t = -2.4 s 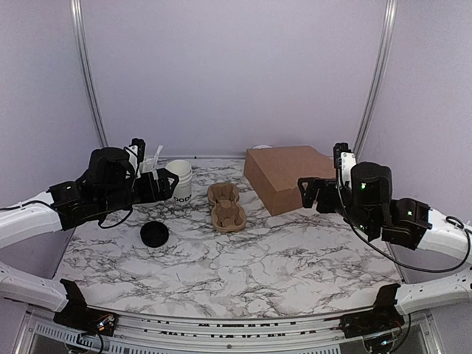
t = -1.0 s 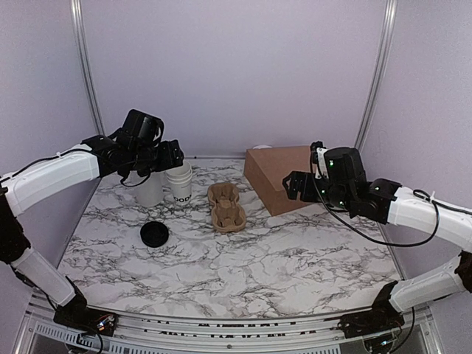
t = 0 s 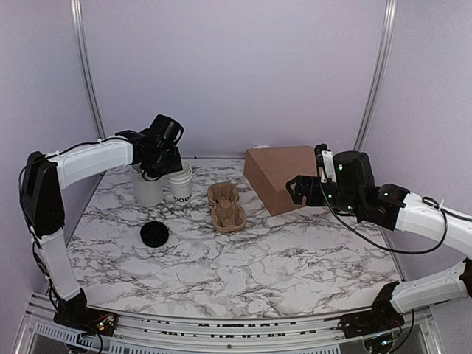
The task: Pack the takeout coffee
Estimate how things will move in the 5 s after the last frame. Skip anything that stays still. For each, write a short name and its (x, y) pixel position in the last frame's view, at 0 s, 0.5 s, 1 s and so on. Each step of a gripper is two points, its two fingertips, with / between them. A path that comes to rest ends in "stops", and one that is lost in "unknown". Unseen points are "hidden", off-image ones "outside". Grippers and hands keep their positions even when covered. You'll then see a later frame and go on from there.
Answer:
white paper cup: (180, 179) (180, 179) (180, 179) (181, 179) (184, 179) (186, 180) (189, 183) (191, 195) (194, 207) (196, 211) (196, 211)
stack of white paper cups: (181, 185) (181, 185) (181, 185) (182, 185) (185, 185) (187, 186) (189, 189) (192, 202) (194, 214) (197, 218) (197, 218)
robot's left gripper: (162, 169)/(177, 165) (162, 169)/(171, 167) (163, 170)/(170, 168) (166, 170)/(167, 170) (170, 170)/(171, 170) (174, 170)/(174, 170) (175, 172)/(175, 171) (177, 183)/(178, 182) (179, 195)/(179, 195) (181, 197)/(181, 197) (183, 199)/(183, 199)
robot's right gripper: (288, 185)/(314, 186) (287, 186)/(313, 187) (287, 186)/(313, 187) (287, 186)/(313, 187) (287, 186)/(313, 187) (283, 190)/(309, 191) (278, 189)/(303, 190) (241, 196)/(260, 197) (217, 201)/(232, 204) (212, 206)/(222, 209) (211, 207)/(220, 210)

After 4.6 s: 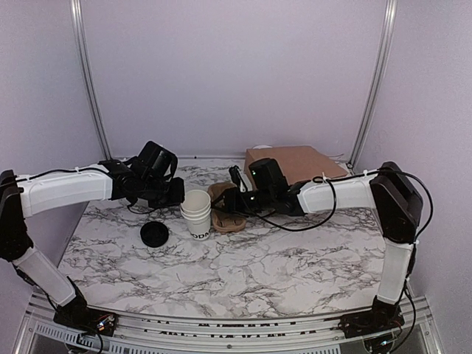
white paper cup: (196, 211) (196, 211) (195, 200) (202, 200) (218, 222) (233, 243) (246, 258) stops
robot's left gripper: (182, 199)/(182, 199) (182, 199)/(183, 199) (182, 187)/(183, 187) (176, 173)/(177, 173) (175, 172)/(175, 172) (210, 224)/(210, 224) (228, 245)/(232, 246) (224, 236)/(240, 238) (179, 206)/(208, 200) (129, 216)/(150, 208) (129, 224)/(140, 222)
robot's right gripper: (212, 206)/(221, 209) (210, 207)/(220, 210) (210, 206)/(219, 210) (211, 202)/(222, 204) (221, 180)/(234, 183) (254, 177)/(278, 179) (277, 183)/(301, 185) (283, 186)/(309, 187) (290, 176)/(317, 180) (281, 184)/(307, 184) (276, 187)/(301, 187)

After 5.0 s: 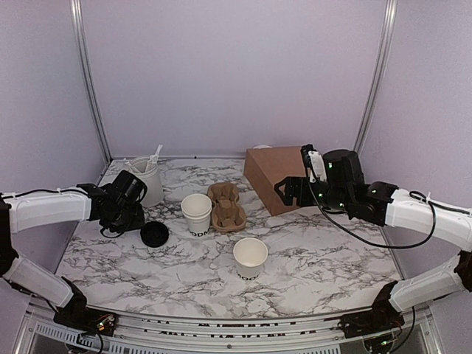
robot's left gripper: (129, 224)/(140, 221) (138, 227)/(145, 226) (140, 227)/(145, 226) (139, 230)/(144, 229) (140, 230)/(144, 229) (138, 232)/(141, 232) (139, 232)/(141, 232) (140, 232)/(140, 232) (141, 228)/(141, 228) (138, 230)/(146, 229) (141, 233)/(146, 232)

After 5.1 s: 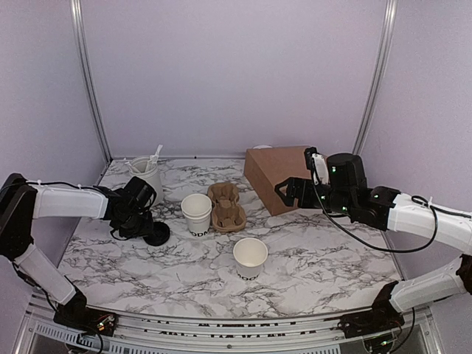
black plastic lid: (156, 232) (157, 232) (161, 232) (171, 232) (174, 232) (174, 232) (174, 232) (176, 231) (176, 229) (175, 227) (172, 223)
black plastic lid: (156, 235) (157, 234) (161, 234) (171, 234) stops
robot's left gripper: (142, 232)/(146, 231) (141, 231)/(146, 230) (143, 230)/(146, 230) (145, 229)/(145, 229) (150, 225)/(151, 225) (155, 230)/(161, 230) (160, 231)/(165, 230) (160, 229)/(165, 228) (162, 230)/(167, 230) (161, 228)/(162, 228) (160, 226)/(161, 226)

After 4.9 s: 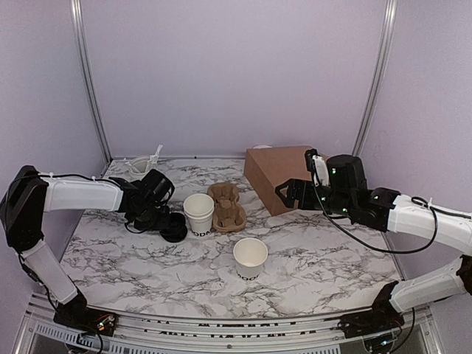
black plastic lid: (173, 223) (171, 223) (162, 239) (177, 220) (203, 192) (218, 181) (228, 174) stops
robot's left gripper: (160, 225)/(161, 225) (159, 225)/(159, 225) (150, 241)/(151, 241) (166, 229)/(166, 229) (201, 198)/(201, 198) (218, 181)/(218, 181) (223, 184)/(223, 184) (224, 185)/(224, 185) (224, 184)/(224, 184) (224, 183)/(224, 183) (223, 185)/(226, 180)
robot's right gripper: (277, 189)/(300, 192) (246, 199)/(270, 197) (192, 234)/(216, 229) (198, 206)/(224, 199) (225, 204)/(242, 183) (236, 194)/(256, 160) (227, 187)/(248, 152) (221, 191)/(240, 157) (219, 189)/(237, 158) (219, 187)/(236, 159) (221, 186)/(238, 161)

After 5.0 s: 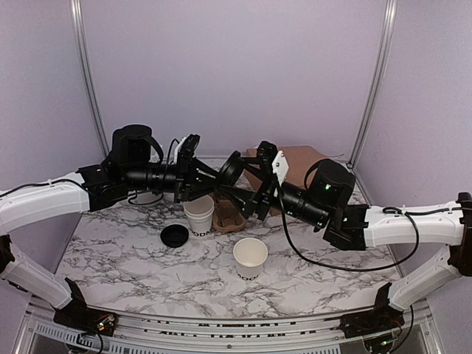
black plastic lid: (230, 172) (239, 179) (246, 202) (250, 223) (251, 232) (252, 237) (252, 241) (251, 244) (250, 247) stops
robot's left gripper: (223, 185)/(226, 180) (213, 186)/(218, 179) (199, 188)/(205, 183) (194, 193)/(201, 188) (189, 199)/(195, 195) (187, 203)/(194, 199) (187, 202)/(194, 198) (186, 205)/(193, 202) stops
robot's right gripper: (221, 186)/(238, 161) (232, 188)/(249, 165) (240, 216)/(256, 196) (244, 235)/(260, 216) (246, 241)/(262, 222) (247, 247)/(262, 229) (248, 251)/(263, 232) (247, 256)/(262, 238) stops

